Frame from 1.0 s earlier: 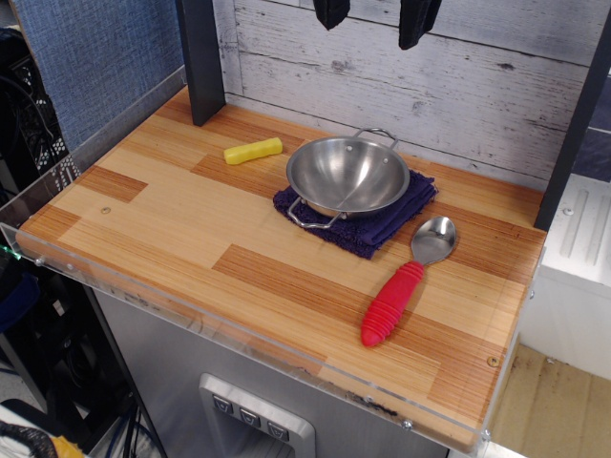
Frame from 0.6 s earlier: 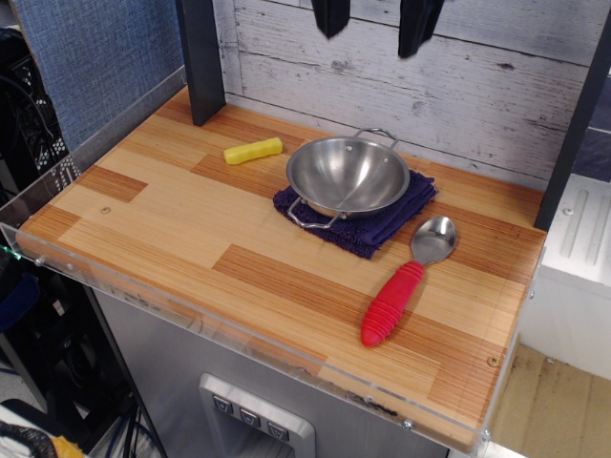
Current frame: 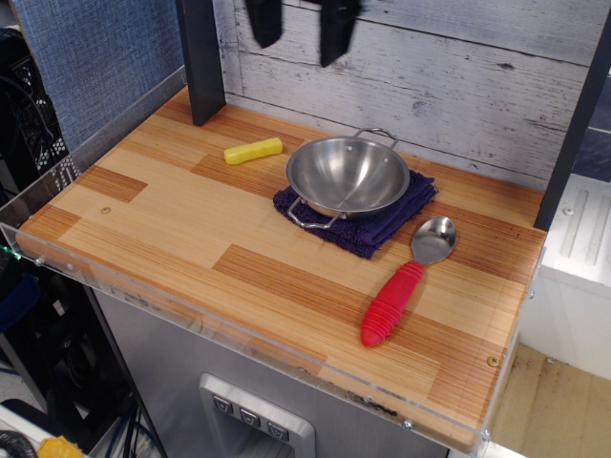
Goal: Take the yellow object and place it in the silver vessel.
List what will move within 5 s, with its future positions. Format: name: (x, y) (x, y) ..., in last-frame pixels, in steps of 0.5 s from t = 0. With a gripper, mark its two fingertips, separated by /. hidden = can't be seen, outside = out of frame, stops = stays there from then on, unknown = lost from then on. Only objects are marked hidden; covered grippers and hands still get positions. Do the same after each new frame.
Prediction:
yellow crinkled stick: (253, 151) (253, 151) (253, 151) (253, 151) (253, 151) (263, 160) (263, 160) (262, 161) (263, 163) (303, 110) (368, 17)
black robot gripper: (266, 45)/(328, 64) (259, 88)/(313, 107) (251, 132)/(297, 151) (248, 122)/(294, 141) (258, 142)/(301, 161) (265, 149)/(306, 166) (260, 150)/(301, 168) (252, 157)/(282, 171) (251, 164)/(268, 172) (290, 113)/(310, 121) (352, 22)/(377, 30)

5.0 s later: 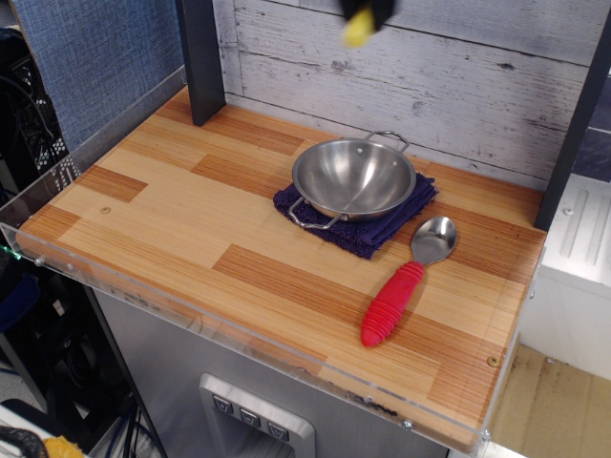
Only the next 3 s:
yellow crinkled stick: (368, 17) (374, 60) (324, 124) (324, 144) (359, 193) (357, 191) (354, 190)
black robot gripper: (352, 22)/(377, 30) (360, 66)/(386, 74) (309, 129)/(333, 137) (301, 139)/(332, 149) (295, 137)/(359, 154) outside outside

